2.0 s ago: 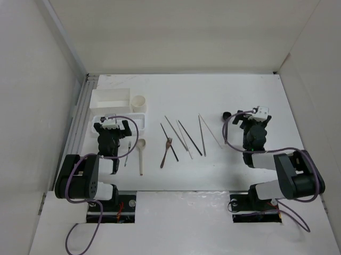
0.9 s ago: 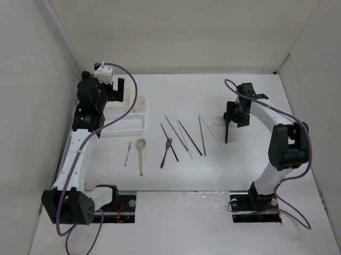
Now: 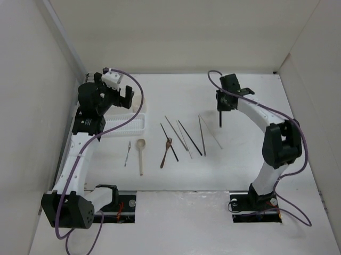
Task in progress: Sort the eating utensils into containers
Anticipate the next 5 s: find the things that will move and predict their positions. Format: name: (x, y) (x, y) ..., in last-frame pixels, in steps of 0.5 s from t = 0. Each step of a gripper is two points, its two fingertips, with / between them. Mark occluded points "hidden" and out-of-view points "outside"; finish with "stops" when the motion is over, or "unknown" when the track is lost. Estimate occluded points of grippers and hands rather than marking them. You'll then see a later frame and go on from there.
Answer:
black spoon: (220, 107) (174, 68) (158, 73) (158, 68) (114, 71) (115, 88) (114, 96) (114, 104) stops
robot's left gripper: (114, 83)/(134, 92) (150, 83)/(160, 98) (157, 81)/(164, 93) (157, 81)/(158, 83) (109, 78)/(110, 79) (108, 87)/(108, 89) (106, 95)/(106, 97) (100, 78)/(105, 97) (86, 59)/(102, 74) (90, 82)/(109, 87) (84, 84)/(106, 90)
robot's right gripper: (219, 110)/(220, 110) (171, 74)/(171, 73) (155, 80)/(155, 80) (153, 81)/(157, 76) (178, 77)/(186, 73) (185, 73)/(194, 69) (184, 74)/(193, 71) (184, 72)/(194, 69) (201, 90)/(215, 91) (204, 126)/(213, 124) (208, 128)/(215, 127)

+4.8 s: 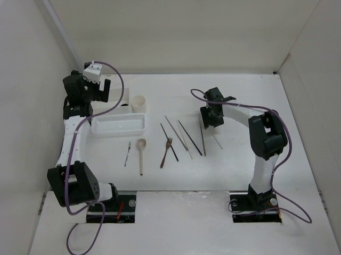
white chopstick: (211, 131) (213, 132) (207, 116) (179, 78) (159, 72) (155, 75) (135, 87) (120, 108) (122, 120) stops
robot's left gripper: (85, 83)/(107, 89) (84, 84)/(106, 90) (117, 91)/(132, 104) (152, 85)/(161, 98) (156, 78)/(161, 85) (159, 82)/(159, 82) (142, 86)/(143, 87) (110, 113)/(110, 115) (109, 120)/(109, 121) (112, 116)/(112, 123) (110, 98)/(113, 111)
robot's right gripper: (206, 128)/(214, 126) (211, 128)/(211, 128) (214, 115)/(214, 115) (170, 69)/(170, 69) (157, 71)/(157, 71) (154, 71)/(154, 71) (151, 80)/(158, 76) (174, 82)/(183, 80) (179, 79)/(189, 77) (182, 78)/(192, 76) (190, 85)/(202, 85)

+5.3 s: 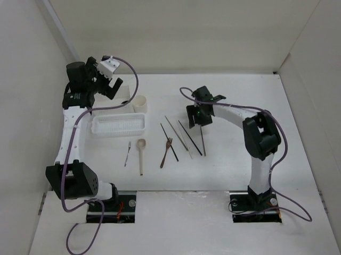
grey metal chopstick: (202, 136) (202, 136) (204, 131) (195, 102) (171, 81) (156, 82) (146, 85) (130, 104) (122, 121) stops
robot's left gripper: (100, 72)/(118, 86) (101, 83)/(120, 93) (103, 84)/(121, 94) (136, 90)/(147, 105) (157, 81)/(164, 97) (157, 81)/(163, 90) (155, 86)/(155, 87) (120, 109)/(120, 111) (119, 120)/(119, 121) (118, 116)/(119, 123) (116, 104)/(118, 112)
robot's right gripper: (191, 127)/(202, 125) (196, 131)/(205, 130) (202, 130)/(202, 130) (200, 90)/(200, 90) (165, 73)/(165, 73) (157, 76)/(157, 76) (154, 78)/(156, 77) (181, 77)/(188, 76) (183, 77)/(189, 76) (183, 76)/(192, 74) (187, 84)/(192, 83)

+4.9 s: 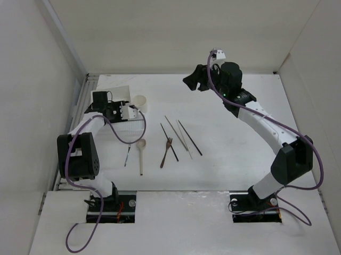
black chopstick: (190, 138) (190, 138) (190, 138) (190, 138) (190, 138) (190, 138) (195, 116) (175, 81) (158, 77) (147, 81) (131, 96)
robot's left gripper: (117, 108)/(118, 116) (107, 83)/(117, 94) (100, 84)/(115, 91) (99, 84)/(115, 90) (102, 87)/(118, 92) (102, 89)/(118, 94) (122, 92)/(135, 102) (152, 83)/(159, 98) (158, 79)/(163, 90) (159, 85)/(160, 86) (123, 104)/(124, 105)
robot's right gripper: (183, 79)/(193, 77) (187, 133)/(193, 131) (190, 134)/(195, 133) (190, 133)/(195, 131) (188, 135)/(192, 133) (189, 134)/(189, 134) (196, 114)/(196, 114) (167, 71)/(167, 71) (155, 76)/(155, 76) (152, 78)/(152, 78) (173, 83)/(180, 80)

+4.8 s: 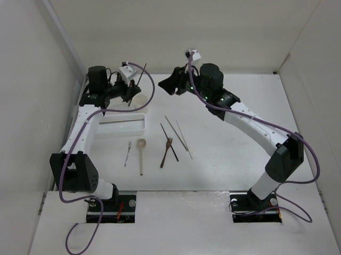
black chopstick: (137, 85) (123, 110) (122, 121) (123, 128) stops
white chopstick: (184, 140) (184, 140) (184, 140) (184, 140) (184, 140) (184, 140) (184, 140) (184, 140) (185, 140) (184, 131) (180, 108)
robot's left gripper: (140, 89)/(141, 90) (119, 115)/(120, 117) (116, 116)/(116, 119) (113, 107)/(115, 118) (96, 86)/(113, 101) (93, 96)/(114, 105) (95, 102)/(116, 111) (95, 103)/(116, 110) (95, 104)/(116, 112) (95, 104)/(116, 112) (124, 102)/(139, 116)
robot's right gripper: (159, 82)/(165, 80) (177, 81)/(184, 79) (175, 79)/(183, 77) (177, 82)/(185, 80) (178, 125)/(181, 124) (181, 129)/(183, 128) (184, 132)/(187, 130) (184, 129)/(187, 128) (180, 136)/(184, 133) (184, 133)/(184, 133) (182, 107)/(182, 107)

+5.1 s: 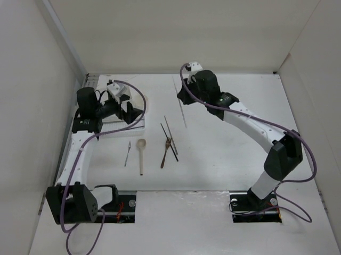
white chopstick: (180, 103) (157, 92) (145, 92) (137, 93) (126, 108) (123, 119) (123, 122) (123, 124) stops
robot's left gripper: (130, 97)/(143, 111) (148, 92)/(154, 103) (150, 97)/(153, 100) (147, 96)/(147, 96) (120, 113)/(120, 114) (114, 120)/(114, 121) (113, 114)/(113, 118) (113, 114)/(113, 119) (101, 88)/(112, 95) (96, 98)/(116, 101) (94, 101)/(115, 103)
robot's right gripper: (178, 95)/(178, 95) (154, 77)/(154, 77) (144, 85)/(144, 85) (144, 90)/(145, 90) (174, 84)/(176, 84) (178, 84)/(180, 84) (179, 85)/(181, 85) (179, 87)/(183, 87) (167, 124)/(173, 121) (168, 128)/(172, 126) (168, 130)/(171, 129)

